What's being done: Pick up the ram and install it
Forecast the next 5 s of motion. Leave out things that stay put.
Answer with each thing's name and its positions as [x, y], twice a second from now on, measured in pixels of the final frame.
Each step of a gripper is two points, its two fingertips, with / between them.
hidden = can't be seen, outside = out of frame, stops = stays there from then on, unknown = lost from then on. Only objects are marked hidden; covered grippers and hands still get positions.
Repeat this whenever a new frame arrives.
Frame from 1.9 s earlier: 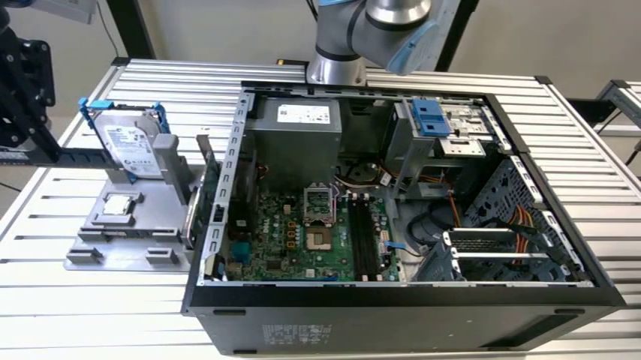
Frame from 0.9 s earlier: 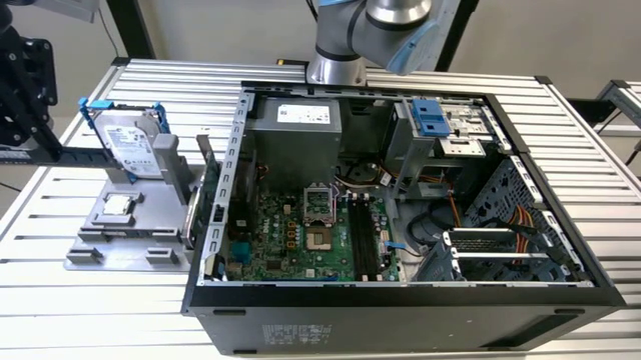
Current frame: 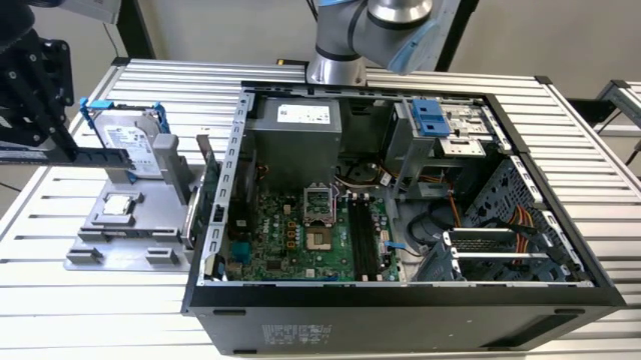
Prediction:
RAM stick: [61, 156] [70, 156] [76, 156] [79, 156] [86, 156] [94, 156] [102, 156] [111, 157] [119, 157] [127, 157] [136, 157]
gripper: [66, 156]/[66, 156] [76, 156]/[76, 156] [83, 156]/[83, 156] [83, 156]/[83, 156] [90, 156]/[90, 156] [99, 156]/[99, 156] [109, 156]/[109, 156] [117, 156]/[117, 156] [125, 156]/[125, 156] [133, 157]/[133, 157] [142, 157]/[142, 157]

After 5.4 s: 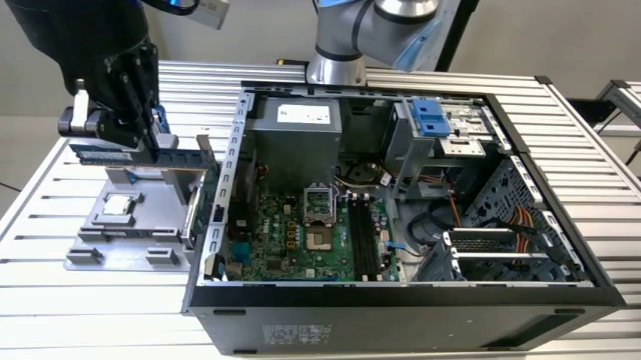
RAM stick: [142, 157] [150, 158] [157, 158] [163, 158] [169, 158] [174, 158] [179, 158] [183, 158] [188, 158] [192, 158] [196, 158]
gripper: [148, 157]/[148, 157] [156, 157]/[156, 157] [163, 157]/[163, 157] [170, 157]/[170, 157] [176, 157]/[176, 157] [181, 157]/[181, 157] [186, 157]/[186, 157] [190, 157]/[190, 157] [194, 157]/[194, 157] [199, 157]/[199, 157] [203, 157]/[203, 157]

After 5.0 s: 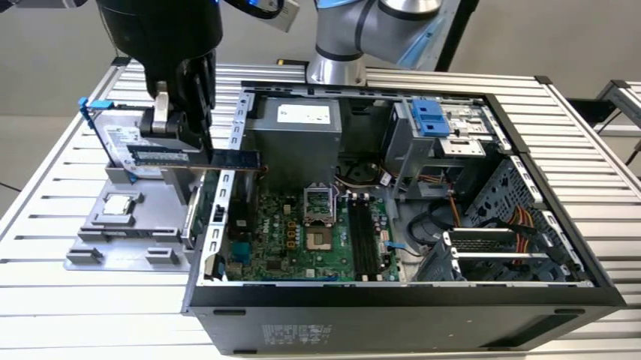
RAM stick: [196, 158] [201, 158] [205, 158] [209, 158] [212, 158] [216, 158] [221, 159] [226, 159] [232, 159] [240, 159] [248, 159]
gripper: [203, 157]/[203, 157] [208, 157]/[208, 157] [212, 158]/[212, 158] [216, 158]/[216, 158] [219, 158]/[219, 158] [222, 158]/[222, 158] [226, 158]/[226, 158] [231, 158]/[231, 158] [237, 158]/[237, 158] [245, 158]/[245, 158] [253, 158]/[253, 158]

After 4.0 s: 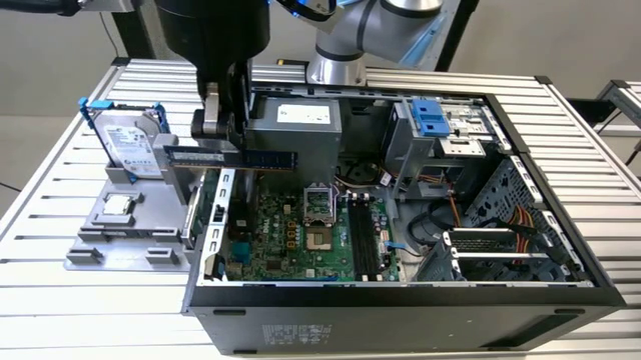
RAM stick: [232, 159] [240, 159] [248, 159] [256, 159] [263, 159] [270, 159] [276, 159] [282, 159] [287, 159] [292, 159] [297, 159]
gripper: [237, 158]/[237, 158] [245, 158]/[245, 158] [253, 158]/[253, 158] [261, 158]/[261, 158] [268, 158]/[268, 158] [275, 158]/[275, 158] [281, 158]/[281, 158] [287, 159]/[287, 159] [292, 159]/[292, 159] [297, 159]/[297, 159] [303, 159]/[303, 159]

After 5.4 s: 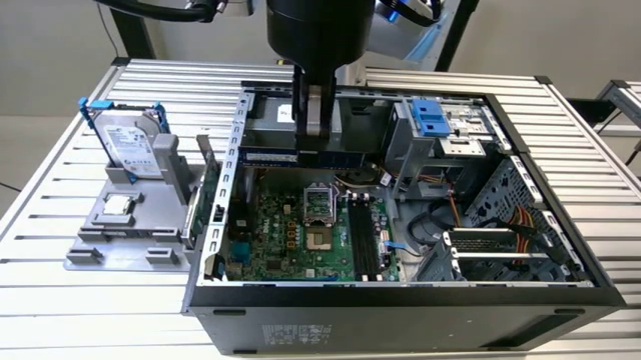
RAM stick: [301, 159] [307, 159] [312, 159] [317, 159] [321, 159] [326, 159] [331, 159] [337, 159] [343, 159] [350, 159] [359, 159]
gripper: [308, 159]/[308, 159] [312, 159]/[312, 159] [316, 159]/[316, 159] [321, 159]/[321, 159] [326, 159]/[326, 159] [331, 159]/[331, 159] [336, 159]/[336, 159] [341, 159]/[341, 159] [347, 159]/[347, 159] [354, 159]/[354, 159] [363, 159]/[363, 159]

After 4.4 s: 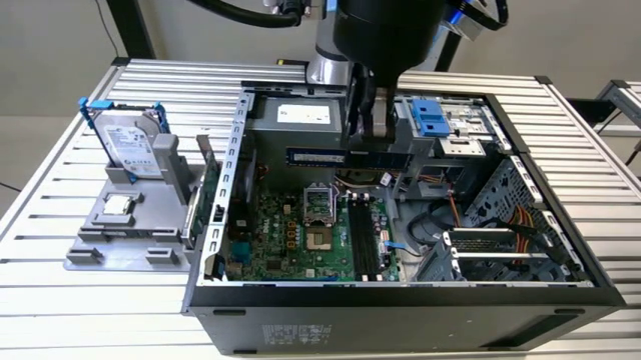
RAM stick: [349, 159] [357, 159] [366, 159] [375, 160] [384, 160] [391, 160] [398, 160] [405, 160] [412, 160] stops
gripper: [353, 159]/[353, 159] [361, 159]/[361, 159] [370, 160]/[370, 160] [379, 160]/[379, 160] [387, 160]/[387, 160] [395, 160]/[395, 160] [402, 160]/[402, 160] [409, 160]/[409, 160] [415, 160]/[415, 160] [419, 160]/[419, 160] [422, 160]/[422, 160]

